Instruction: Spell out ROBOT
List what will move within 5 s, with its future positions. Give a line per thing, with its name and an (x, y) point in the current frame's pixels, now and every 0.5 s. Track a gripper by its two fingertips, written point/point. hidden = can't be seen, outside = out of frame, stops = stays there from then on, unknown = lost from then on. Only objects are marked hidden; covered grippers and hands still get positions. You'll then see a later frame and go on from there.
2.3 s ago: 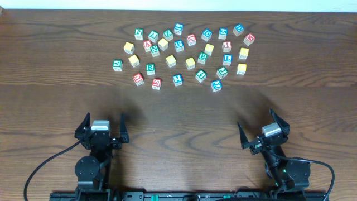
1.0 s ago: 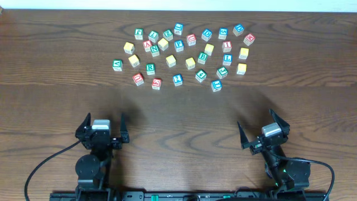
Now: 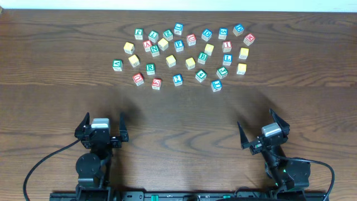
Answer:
robot's left gripper: (89, 113)/(120, 113) (90, 115)/(120, 114) (90, 115)/(121, 114) (87, 105)/(119, 106) (94, 59)/(125, 62) (126, 53)/(152, 55) (140, 63)/(157, 62) (143, 68)/(156, 66) (145, 65)/(155, 65) (148, 66)/(154, 66) (145, 60)/(152, 60)

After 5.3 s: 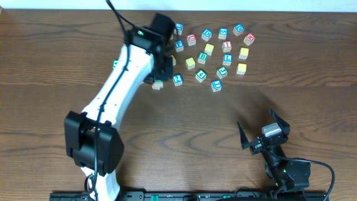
green R letter block: (158, 83) (161, 104) (162, 109) stops
robot's left gripper: (155, 75)/(162, 76) (158, 103)/(164, 103) (161, 104)/(167, 104) (159, 105)/(169, 105) (155, 82)/(169, 82) (153, 39)/(170, 38) (176, 46)/(191, 45) (179, 52)/(192, 51) (182, 58)/(194, 56) (185, 60)/(197, 58) (187, 62)/(193, 62)

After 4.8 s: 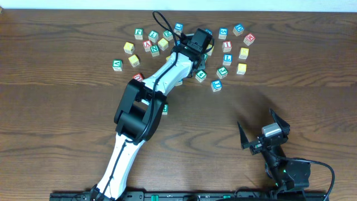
robot's left gripper: (186, 62)/(194, 62) (184, 64)/(191, 64) (173, 73)/(180, 73) (173, 100)/(180, 100) (174, 103)/(181, 104) (173, 107)/(179, 106) (170, 109)/(179, 108) (170, 110)/(178, 109) (169, 110)/(179, 110) (173, 93)/(184, 92) (161, 64)/(172, 62)

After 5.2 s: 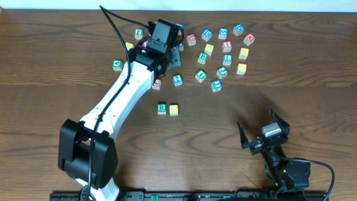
robot's left gripper: (162, 54)/(173, 52) (181, 38)/(193, 39) (193, 51)/(209, 55) (193, 53)/(208, 57) (194, 52)/(208, 56) (194, 55)/(205, 58) (195, 57)/(204, 59) (194, 57)/(200, 58) (175, 61)/(183, 61) (182, 95)/(188, 96) (184, 107)/(191, 108)

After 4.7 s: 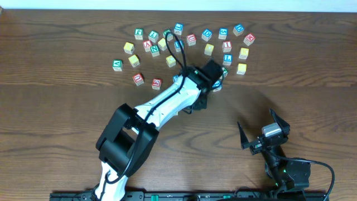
robot's left gripper: (186, 101)/(192, 102) (185, 109)/(191, 109) (184, 110)/(192, 110) (184, 111)/(191, 111) (181, 111)/(188, 111) (175, 111)/(184, 110) (176, 101)/(188, 101) (174, 78)/(187, 77) (150, 31)/(164, 30) (134, 31)/(147, 30) (150, 33)/(163, 33)

